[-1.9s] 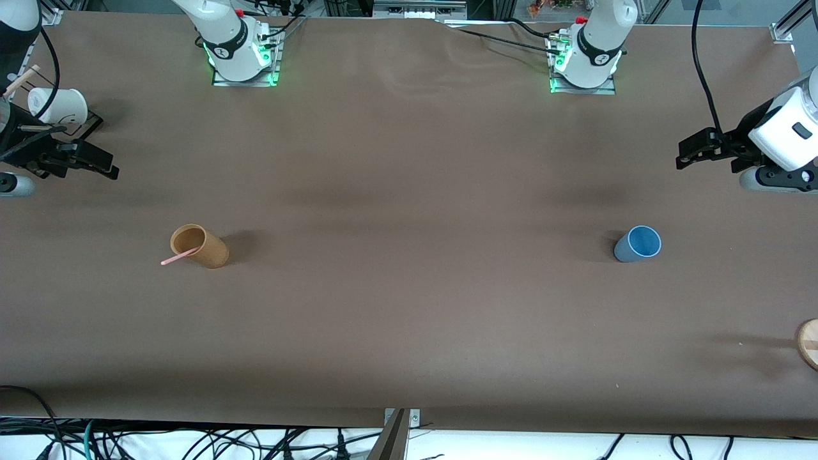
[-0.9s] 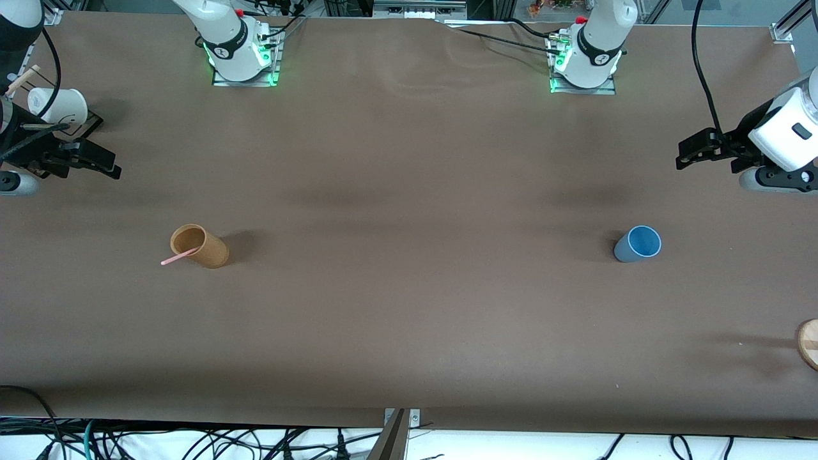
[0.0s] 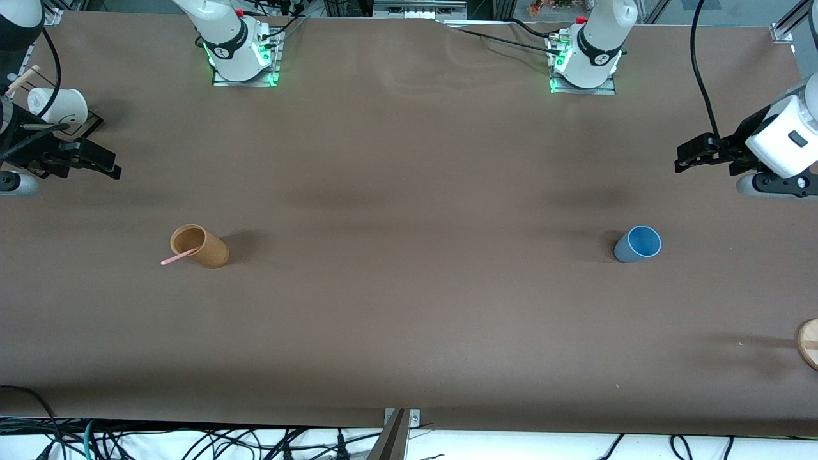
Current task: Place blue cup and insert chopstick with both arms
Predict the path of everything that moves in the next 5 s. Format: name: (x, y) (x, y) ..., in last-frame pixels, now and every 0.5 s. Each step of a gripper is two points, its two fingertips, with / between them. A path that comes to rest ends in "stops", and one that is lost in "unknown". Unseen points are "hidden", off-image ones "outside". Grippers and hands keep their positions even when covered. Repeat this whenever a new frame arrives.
blue cup: (638, 244) (638, 244) (638, 244) (638, 244) (638, 244) (638, 244) (638, 244) (638, 244) (639, 244) (633, 245) (620, 248)
robot's left gripper: (678, 167)/(729, 170) (672, 176)/(721, 178) (685, 195)/(730, 200) (695, 217)/(739, 225) (668, 232)/(707, 239) (658, 236)/(696, 244) (650, 241)/(687, 249) (644, 244)/(680, 251) (648, 246)/(669, 250) (657, 249)/(659, 249) (642, 251)/(644, 252)

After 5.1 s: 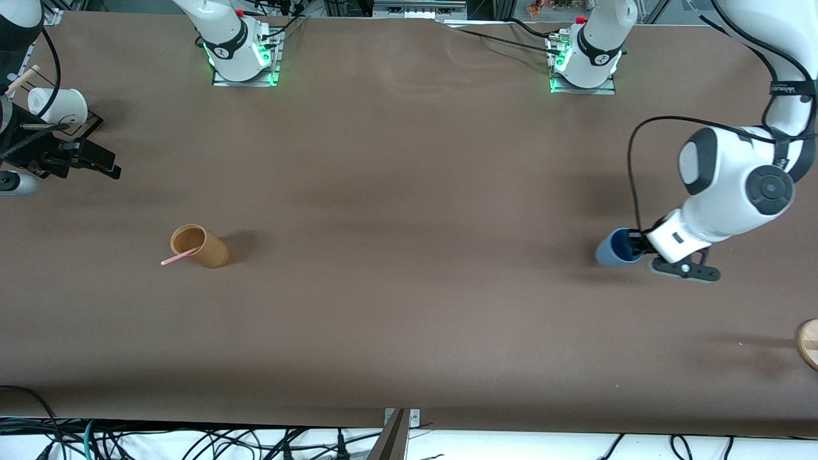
blue cup: (619, 248) (519, 238) (439, 235) hidden hidden hidden hidden (390, 231) stops
robot's left gripper: (634, 252)/(636, 252) (541, 240)/(543, 241) (448, 231)/(450, 231) (411, 229)/(413, 229) (403, 230)/(405, 230) (397, 233)/(410, 231) (384, 239)/(420, 235) (408, 256)/(449, 248) (462, 267)/(506, 258) (570, 273)/(616, 268) (673, 252)/(723, 247)
robot's right gripper: (69, 173)/(117, 174) (69, 173)/(116, 174) (69, 173)/(116, 174) (69, 173)/(116, 174) (69, 173)/(116, 174) (69, 173)/(116, 174) (73, 174)/(120, 175) (122, 212)/(166, 211) (157, 256)/(196, 255) (168, 258)/(193, 256) (176, 257)/(188, 256)

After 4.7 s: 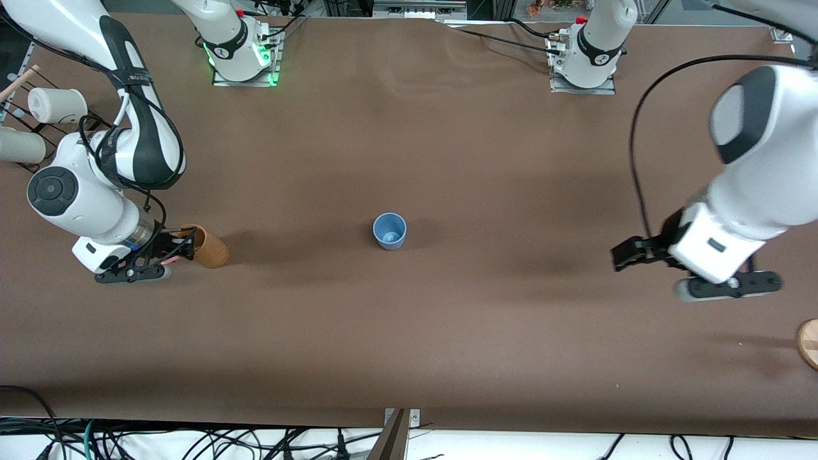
pink chopstick: (183, 256) (183, 256) (169, 246) (215, 226) (287, 214) (364, 227) (386, 236) (383, 242) stops
robot's left gripper: (614, 266)/(662, 262) (700, 232)/(750, 227) (710, 188)/(763, 185) (696, 165)/(750, 163) (690, 158)/(743, 156) (691, 161)/(743, 159) (698, 165)/(749, 162) stops
robot's right gripper: (173, 258)/(191, 256) (178, 257)/(185, 256) (168, 255)/(171, 254) (159, 222)/(163, 222) (292, 216)/(296, 217) (369, 226)/(373, 227) (377, 233)/(380, 234) (370, 230)/(386, 236) (334, 211)/(374, 223) (229, 202)/(277, 205) (99, 194)/(149, 186)

